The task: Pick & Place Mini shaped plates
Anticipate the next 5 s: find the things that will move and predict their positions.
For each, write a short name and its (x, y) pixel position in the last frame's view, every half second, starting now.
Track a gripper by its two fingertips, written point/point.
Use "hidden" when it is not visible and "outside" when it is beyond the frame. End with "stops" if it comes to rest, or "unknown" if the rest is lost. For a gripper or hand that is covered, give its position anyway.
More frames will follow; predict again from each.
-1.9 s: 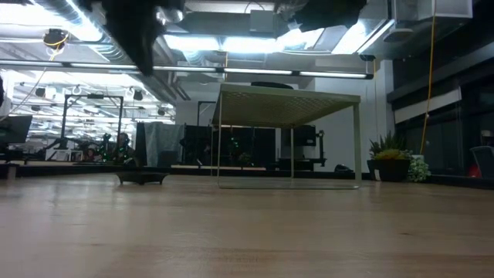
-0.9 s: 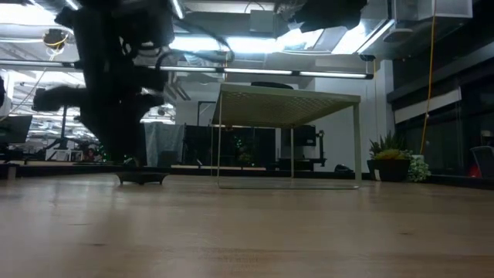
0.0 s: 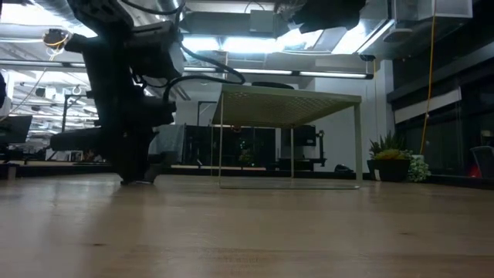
small black shaped plate: (142, 178) (151, 177) (154, 177) (158, 169) (163, 134) (185, 78) (219, 41) (251, 47) (270, 63) (272, 79) hidden
robot's left gripper: (141, 179)/(132, 183) (148, 174)/(141, 179) (152, 176)/(150, 178) (152, 170)/(152, 170) (161, 129)/(161, 129) (188, 63)/(188, 63) (222, 27)/(222, 27) (257, 34)/(257, 34) (275, 52)/(275, 52) (276, 77)/(276, 77) (274, 79)/(275, 79)

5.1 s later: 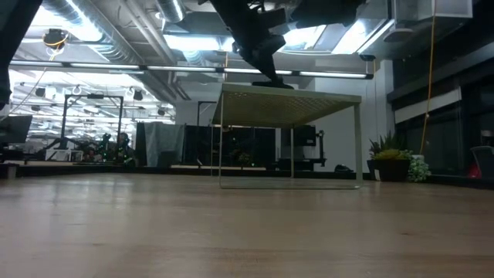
robot's left gripper: (274, 79)/(275, 79) (273, 78)/(277, 79) (276, 83)/(278, 85) (275, 90)/(275, 90) (275, 95)/(275, 95) (271, 67)/(271, 67) (269, 71)/(269, 71) (277, 81)/(277, 81) (278, 85)/(279, 85) (278, 77)/(280, 79) (257, 84)/(258, 85)
robot's right gripper: (292, 20)/(297, 27) (292, 20)/(297, 27) (292, 20)/(297, 27) (292, 19)/(297, 28) (291, 18)/(297, 28) (297, 55)/(304, 59) (293, 60)/(295, 61) (294, 60)/(294, 61) (294, 61)/(295, 61) (308, 67)/(308, 67) (310, 77)/(310, 77)

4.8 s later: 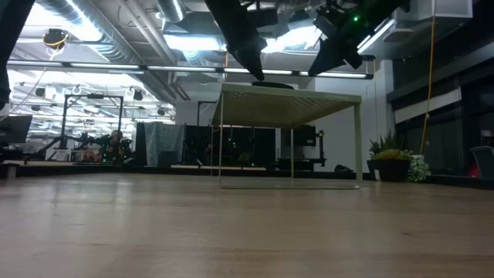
robot's left gripper: (260, 78)/(262, 80) (258, 86)/(260, 87) (256, 87)/(257, 87) (259, 92)/(260, 93) (259, 95)/(260, 96) (260, 93)/(260, 94) (256, 75)/(257, 76) stops
robot's right gripper: (309, 75)/(309, 75) (309, 88)/(309, 88) (304, 89)/(305, 90) (294, 92)/(294, 92) (294, 92)/(294, 92) (295, 94)/(295, 94) (299, 89)/(300, 90) (310, 81)/(311, 85) (310, 92)/(310, 93) (303, 101)/(304, 101) (304, 101)/(304, 101)

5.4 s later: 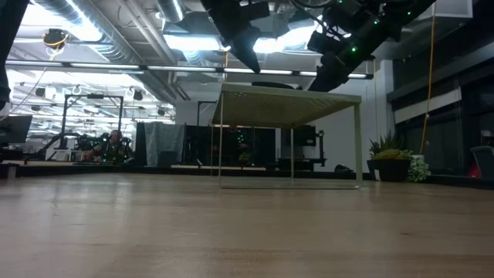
small black shaped plate: (299, 92) (309, 78) (313, 65) (313, 64) (313, 63) (313, 63) (313, 63) (313, 63) (306, 73) (299, 90) hidden
robot's left gripper: (257, 72)/(258, 72) (249, 80)/(249, 80) (248, 88)/(248, 88) (255, 88)/(255, 88) (256, 87)/(256, 87) (256, 90)/(256, 90) (253, 81)/(253, 81) (254, 96)/(254, 96) stops
robot's right gripper: (304, 101)/(304, 101) (314, 77)/(314, 77) (320, 64)/(320, 64) (319, 63)/(319, 63) (318, 61)/(318, 61) (318, 61)/(318, 61) (318, 61)/(318, 61) (318, 61)/(318, 61) (313, 69)/(313, 69) (300, 93)/(300, 93) (292, 99)/(292, 99)

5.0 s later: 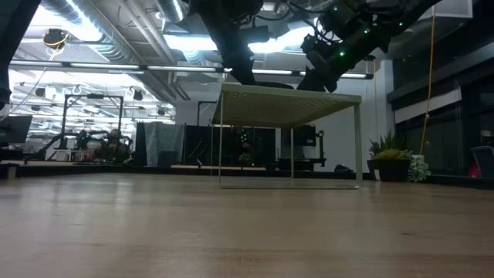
small black shaped plate: hidden hidden hidden (290, 90) (286, 82) (281, 77) (272, 79) (272, 80) hidden hidden hidden
robot's left gripper: (256, 94)/(256, 94) (260, 92)/(260, 92) (252, 91)/(252, 91) (256, 89)/(256, 89) (252, 77)/(252, 77) (253, 75)/(253, 75) (253, 75)/(253, 75) (254, 75)/(254, 75) (254, 74)/(254, 74) (260, 73)/(260, 73) (260, 84)/(260, 84)
robot's right gripper: (292, 99)/(292, 99) (290, 97)/(290, 97) (290, 96)/(290, 96) (290, 96)/(290, 96) (293, 85)/(293, 85) (291, 79)/(291, 79) (282, 84)/(282, 84) (282, 85)/(282, 84) (280, 82)/(281, 77) (292, 86)/(292, 86) (286, 93)/(286, 93)

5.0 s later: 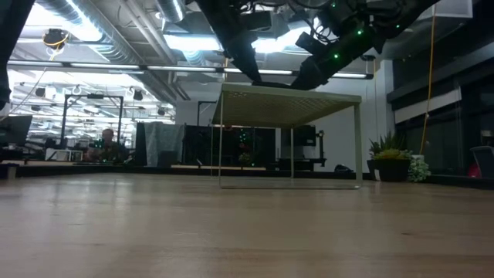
robot's left gripper: (260, 84)/(260, 84) (257, 87)/(257, 87) (249, 89)/(249, 89) (250, 80)/(250, 80) (266, 68)/(266, 68) (262, 84)/(262, 84) (258, 86)/(258, 86) (260, 61)/(260, 61) outside outside outside
robot's right gripper: (286, 93)/(286, 93) (283, 93)/(283, 93) (283, 94)/(284, 94) (283, 93)/(283, 93) (284, 80)/(284, 80) (284, 80)/(284, 80) (284, 80)/(284, 80) (284, 75)/(284, 75) (311, 37)/(311, 38) (370, 15)/(370, 16) (419, 35)/(418, 36)

